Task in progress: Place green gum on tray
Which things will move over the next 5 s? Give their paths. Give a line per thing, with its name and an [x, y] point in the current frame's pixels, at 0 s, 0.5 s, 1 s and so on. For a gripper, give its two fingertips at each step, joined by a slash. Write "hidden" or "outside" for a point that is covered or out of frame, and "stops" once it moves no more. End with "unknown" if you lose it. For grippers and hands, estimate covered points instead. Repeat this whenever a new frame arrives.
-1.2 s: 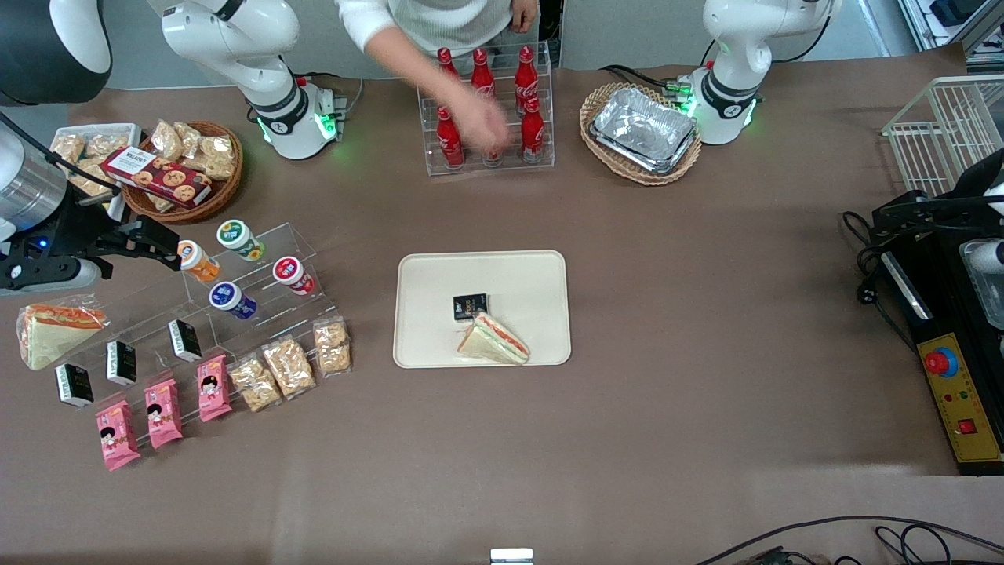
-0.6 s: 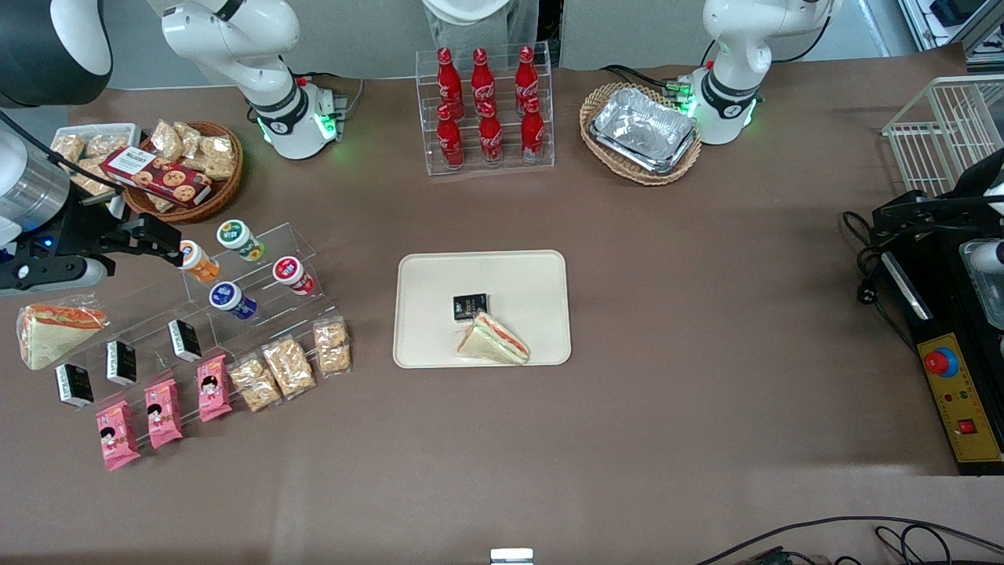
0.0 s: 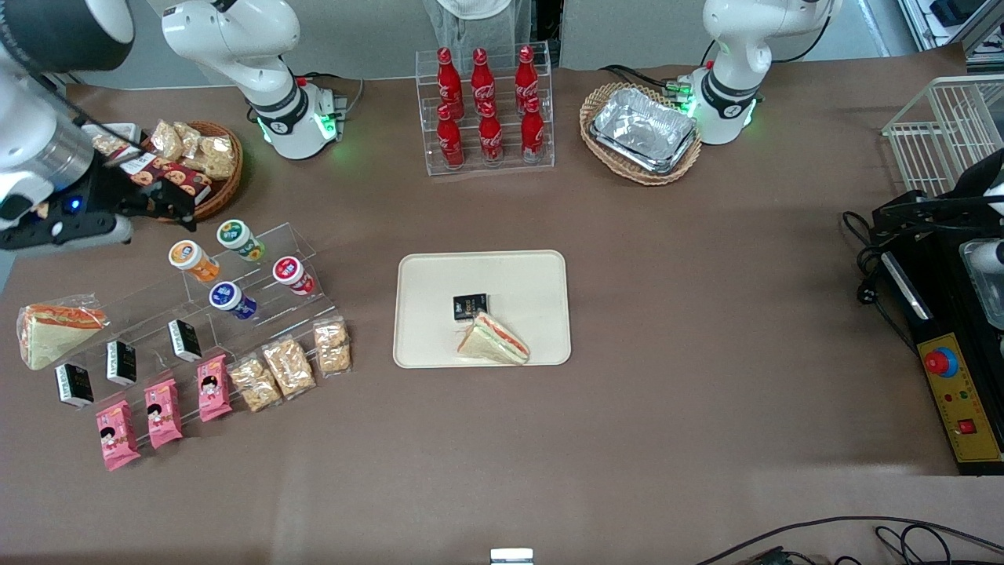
green gum bottle: [240, 240] [240, 240] [240, 240] [240, 240] [240, 240] [240, 240] [242, 240] [242, 239] [221, 231] [192, 217] [283, 227]
gripper: [134, 238]/[193, 227] [153, 206]/[209, 195] [165, 217]/[217, 206] [187, 227]/[235, 216] [200, 228]/[246, 217] [213, 235]/[257, 225] [223, 237]/[263, 228] [232, 237]/[257, 231] [210, 227]/[237, 222] [169, 209]/[201, 203] [262, 215]/[293, 213]

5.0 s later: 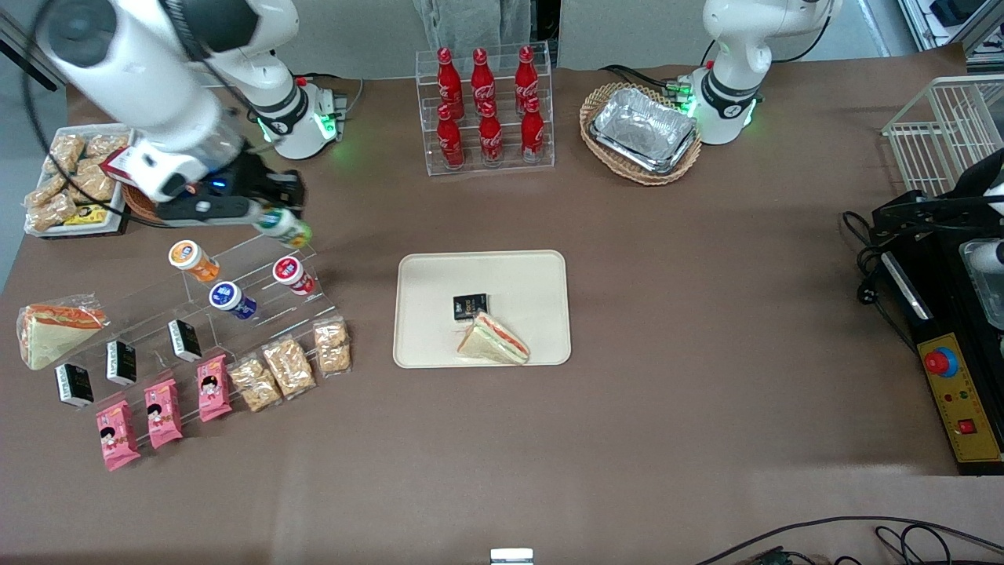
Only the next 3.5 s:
green gum bottle: [286, 228] [376, 250] [419, 270] [425, 279] stops
gripper: [266, 215]/[297, 214] [378, 240]/[404, 243] [412, 264]/[435, 269] [415, 272]/[439, 277] [407, 270]/[444, 278] [397, 261]/[437, 271] [368, 219]/[418, 229] [283, 231]/[343, 231]

